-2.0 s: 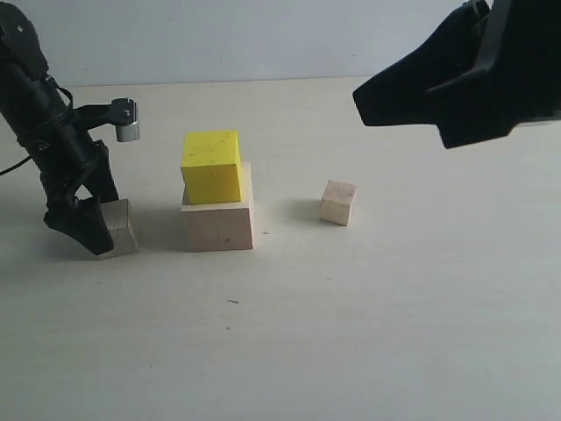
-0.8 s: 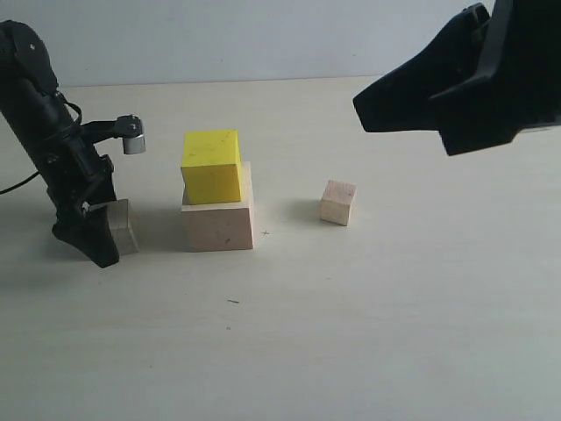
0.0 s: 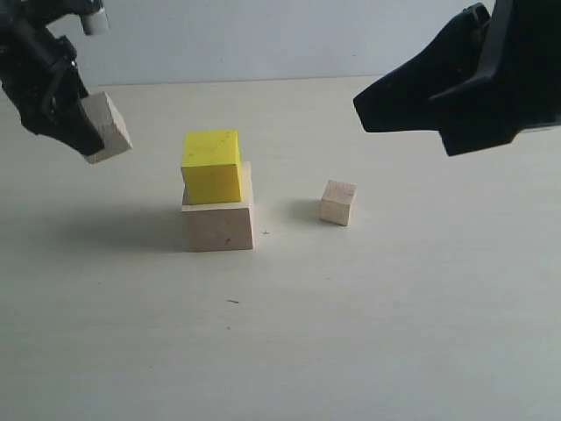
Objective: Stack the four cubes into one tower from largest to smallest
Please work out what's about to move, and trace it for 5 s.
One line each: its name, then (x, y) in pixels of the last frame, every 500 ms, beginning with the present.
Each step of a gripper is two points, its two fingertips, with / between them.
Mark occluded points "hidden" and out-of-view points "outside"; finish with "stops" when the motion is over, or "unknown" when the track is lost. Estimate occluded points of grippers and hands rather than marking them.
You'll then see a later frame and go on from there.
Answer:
medium wooden cube: (104, 128) (160, 51) (192, 83) (203, 94) (202, 109) (201, 113) (202, 114) (202, 116) (204, 121) stops
robot's left gripper: (90, 121)/(94, 155) (152, 37)/(153, 83) (186, 69)/(182, 114) (199, 82)/(194, 125) (199, 94)/(192, 138) (197, 88)/(191, 133) (197, 101)/(190, 146) (200, 101)/(191, 146) (199, 108)/(191, 152) stops
robot's right gripper: (354, 115)/(355, 115) (356, 125)/(356, 125) stops

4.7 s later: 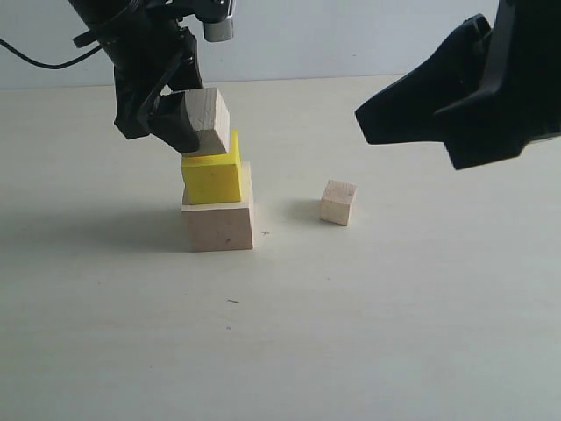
robot's left gripper: (199, 108)/(191, 152) (198, 104)/(192, 157) (187, 102)/(182, 155) (187, 94)/(185, 145) (182, 93)/(179, 144) (173, 79)/(171, 136) (135, 72)/(139, 95) (68, 144)/(68, 144) (69, 189)/(69, 190) (76, 187)/(76, 187) (99, 188)/(100, 188)
robot's right gripper: (357, 126)/(357, 126) (357, 126)/(357, 126) (357, 126)/(357, 126) (357, 126)/(357, 126) (357, 126)/(357, 126) (357, 126)/(357, 126) (365, 119)/(365, 119) (377, 89)/(378, 88) (343, 166)/(353, 151) (338, 180)/(354, 144) (340, 156)/(367, 127)

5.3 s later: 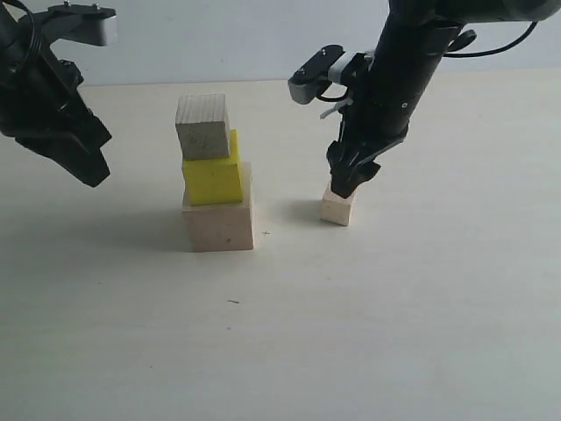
small wooden cube: (338, 203) (338, 203) (338, 203) (338, 203) (337, 203) (336, 203) (337, 204) (341, 207) (342, 156) (364, 66) (367, 38)
robot's left gripper: (99, 182)/(99, 182) (102, 178)/(102, 179) (108, 178)/(108, 178) (110, 178)/(111, 178) (100, 178)/(101, 179) (99, 178)/(99, 179) (99, 178)/(99, 179) (99, 178)/(99, 179) (96, 178)/(96, 179) (83, 190)/(83, 191) (82, 190)/(82, 190)
robot's right gripper: (338, 194)/(361, 160) (330, 193)/(353, 159) (339, 196)/(359, 162) (335, 210)/(349, 176) (334, 228)/(348, 196) (317, 221)/(336, 192) (322, 218)/(339, 187) (333, 215)/(344, 194) (340, 194)/(355, 174) (362, 64)/(378, 54) (365, 44)/(374, 31)

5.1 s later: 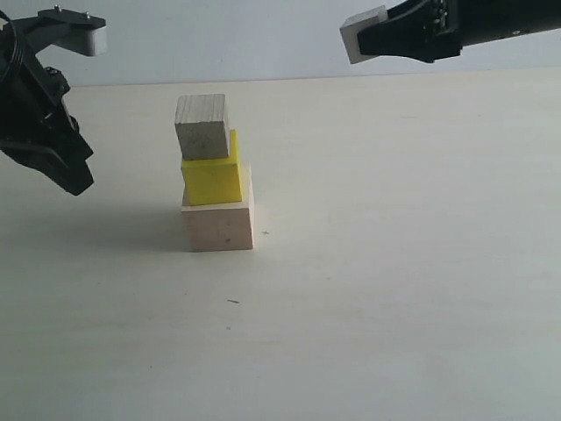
small wooden cube: (366, 35) (295, 40) (264, 41) (232, 42) (211, 48) (204, 64) (197, 73) (193, 66) (183, 73) (183, 74) (189, 81)
robot's left gripper: (82, 190)/(82, 190) (81, 190)/(82, 190) (32, 182)/(32, 182) outside outside outside outside stops
robot's right gripper: (355, 46)/(364, 32) (287, 54)/(294, 35) (222, 56)/(228, 31) (214, 51)/(222, 27) (207, 59)/(217, 34) (197, 81)/(205, 55) (192, 91)/(196, 63) (187, 83)/(192, 55) (177, 93)/(183, 65) (182, 106)/(185, 77) (187, 100)/(190, 72)

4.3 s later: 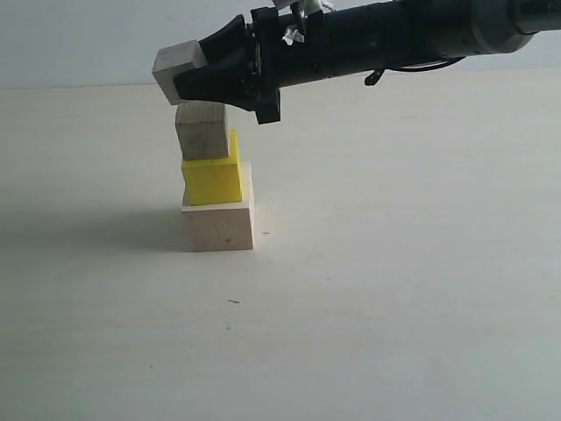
small wooden cube: (181, 72) (186, 78) (192, 85) (195, 89) (202, 92) (202, 92) (205, 91) stops
robot's right gripper: (177, 91)/(182, 64) (183, 102)/(186, 74) (187, 100)/(190, 72) (190, 108)/(193, 79) (190, 109)/(197, 69) (189, 111)/(196, 74) (204, 106)/(211, 70) (204, 105)/(210, 71) (204, 100)/(209, 75) (204, 100)/(209, 75) (203, 91)/(207, 65)

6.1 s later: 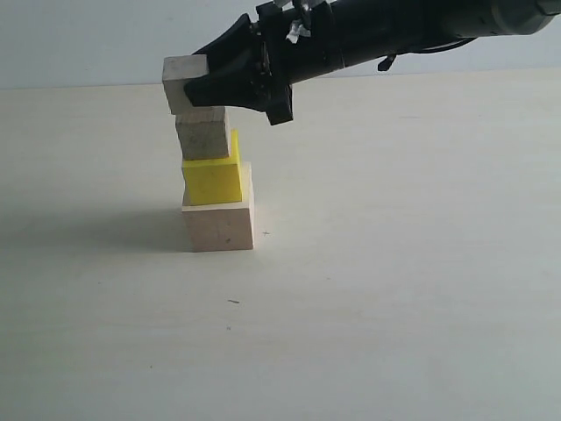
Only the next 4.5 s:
small wooden cube: (187, 84) (191, 86) (194, 89) stops
robot's right gripper: (187, 98)/(191, 69) (192, 100)/(196, 71) (194, 103)/(198, 73) (196, 113)/(202, 70) (191, 101)/(199, 61) outside outside outside outside outside

